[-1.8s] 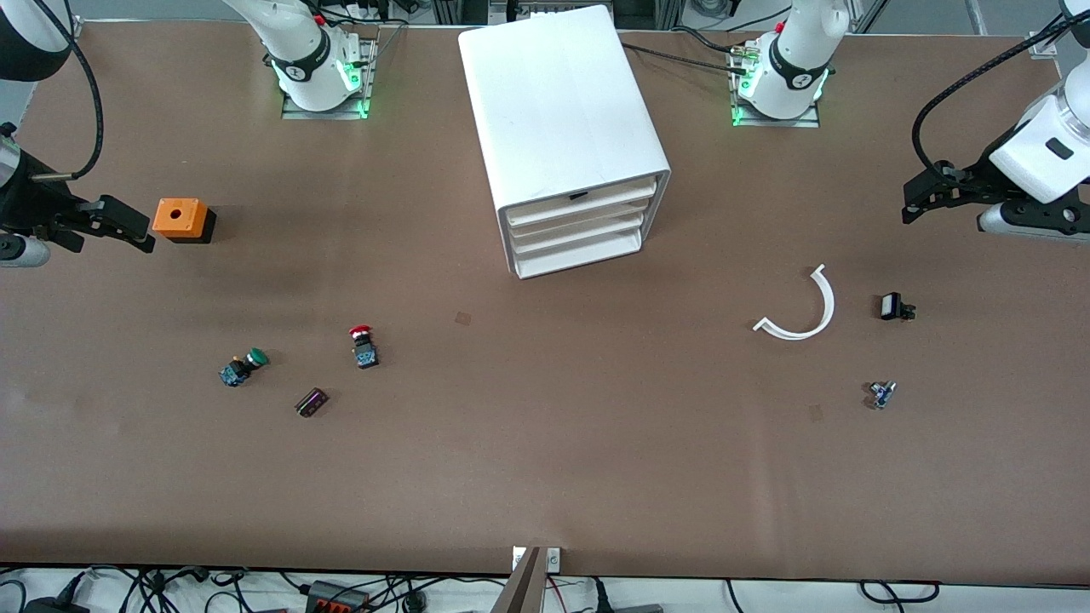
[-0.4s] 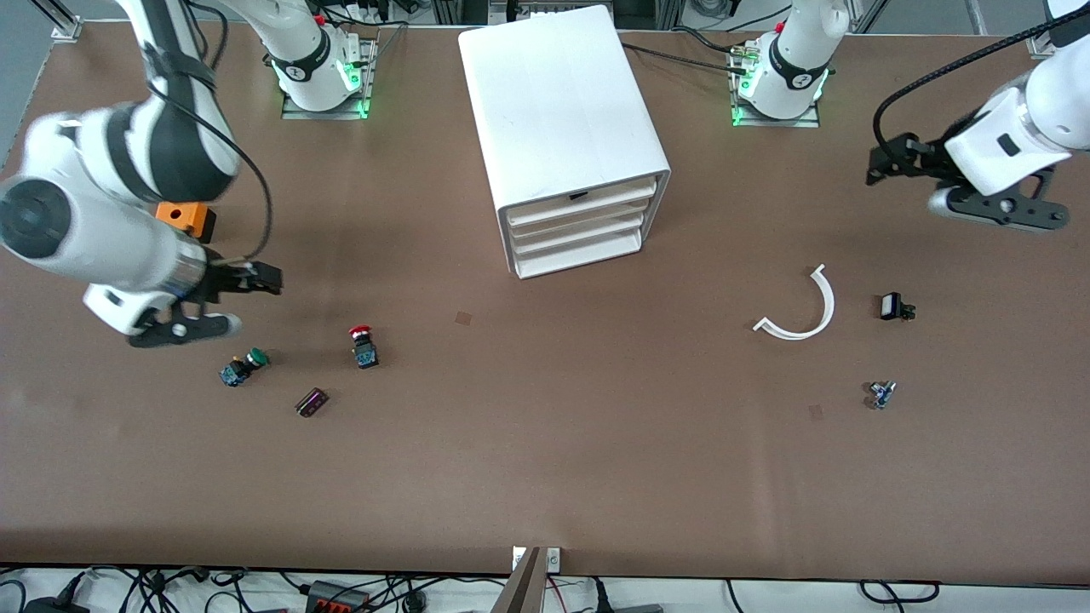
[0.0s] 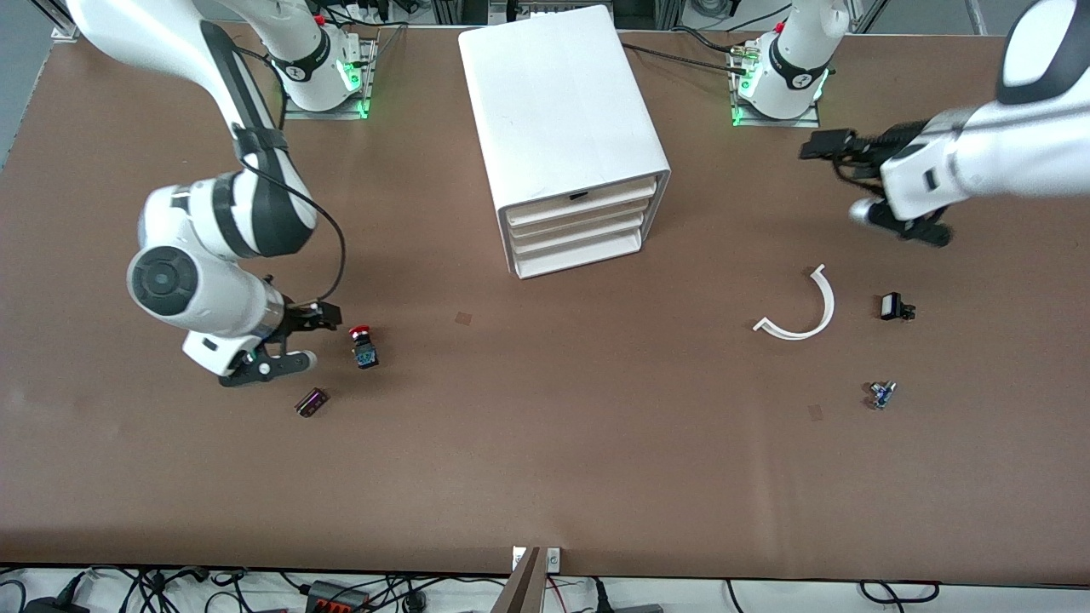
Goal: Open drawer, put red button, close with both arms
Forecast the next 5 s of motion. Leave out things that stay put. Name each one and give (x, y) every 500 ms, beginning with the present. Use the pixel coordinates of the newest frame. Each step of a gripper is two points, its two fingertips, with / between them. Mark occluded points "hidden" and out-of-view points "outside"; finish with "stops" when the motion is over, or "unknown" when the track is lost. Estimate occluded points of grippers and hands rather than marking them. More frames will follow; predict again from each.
red push button: (363, 346) (363, 346) (363, 346) (365, 346) (367, 347) (379, 345) (434, 317) (506, 280) (580, 243) (599, 242) (598, 253)
white plastic drawer: (567, 160) (567, 160) (567, 160) (567, 160) (567, 160) (570, 169) (581, 210) (585, 226) stops
robot's left gripper: (804, 152)/(853, 170) (699, 223)/(726, 239) (626, 227)/(645, 252) (608, 211)/(617, 234) (605, 209)/(610, 223) (605, 213)/(606, 218) (623, 266)/(624, 272) (641, 288)/(646, 308) (705, 262)/(719, 296) (775, 269)/(812, 297) (809, 280)/(857, 305)
robot's right gripper: (277, 335)/(328, 324) (328, 359)/(374, 347) (337, 357)/(380, 343) (343, 355)/(378, 343) (352, 362)/(371, 355) (360, 382)/(382, 372) (417, 356)/(440, 343) (523, 312)/(544, 297) (566, 282)/(586, 269) stops

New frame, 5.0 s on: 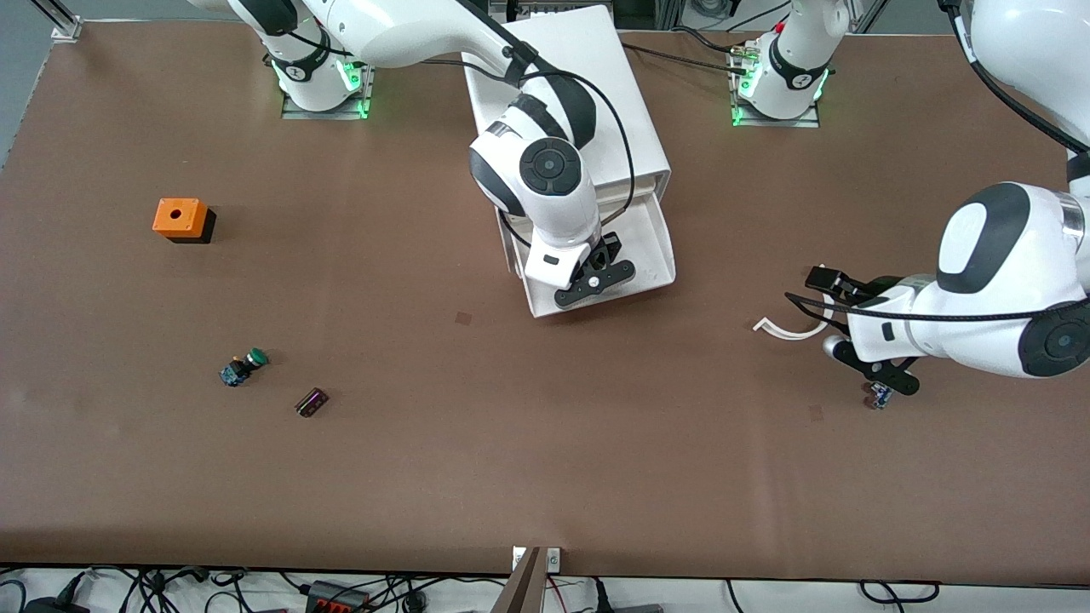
red push button: (598, 254) (591, 266) (587, 271) (586, 272) (586, 272) (586, 272) (585, 269) (580, 250) (572, 221) (569, 209) (569, 209)
white plastic drawer: (586, 232) (586, 232) (586, 232) (586, 232) (586, 232) (586, 231) (585, 227) (579, 205) (570, 173) (567, 160) (567, 160)
robot's left gripper: (811, 283)/(859, 308) (812, 298)/(862, 316) (799, 301)/(852, 311) (757, 332)/(810, 331) (651, 350)/(701, 342) (596, 322)/(643, 315) (594, 310)/(640, 303) (585, 277)/(631, 269) (572, 248)/(617, 240) (573, 238)/(619, 229) (581, 248)/(628, 239)
robot's right gripper: (573, 282)/(593, 273) (568, 284)/(603, 269) (521, 316)/(576, 304) (353, 368)/(412, 366) (225, 367)/(285, 371) (150, 353)/(212, 359) (88, 296)/(155, 300) (81, 264)/(148, 266) (93, 247)/(158, 249) stops

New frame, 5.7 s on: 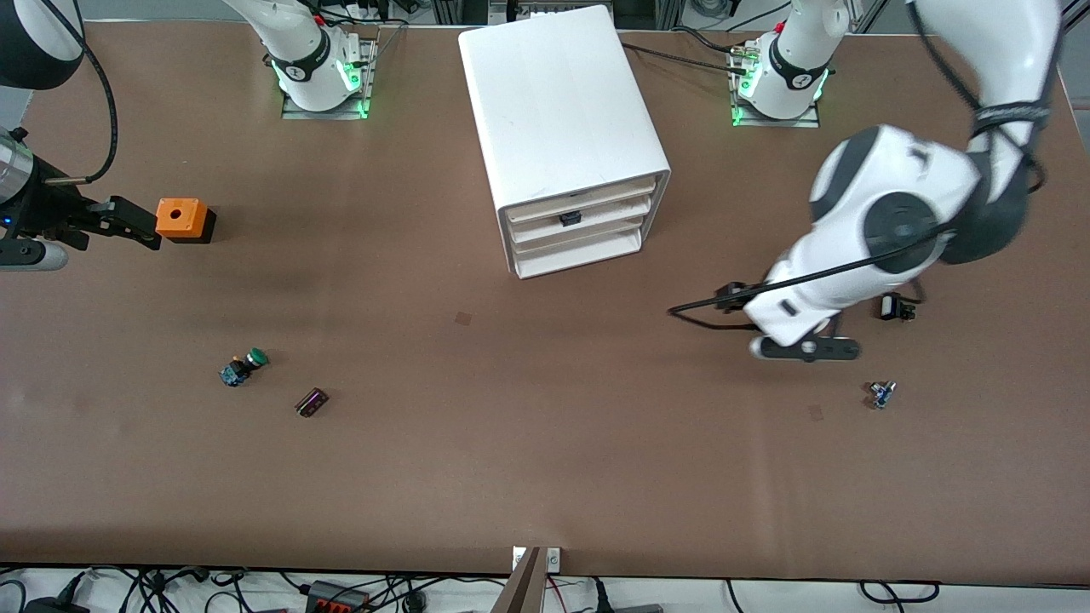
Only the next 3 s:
robot's left gripper: (724, 307)/(781, 308) (832, 260)/(898, 273) (889, 202)/(957, 215) (888, 215)/(955, 221) stops

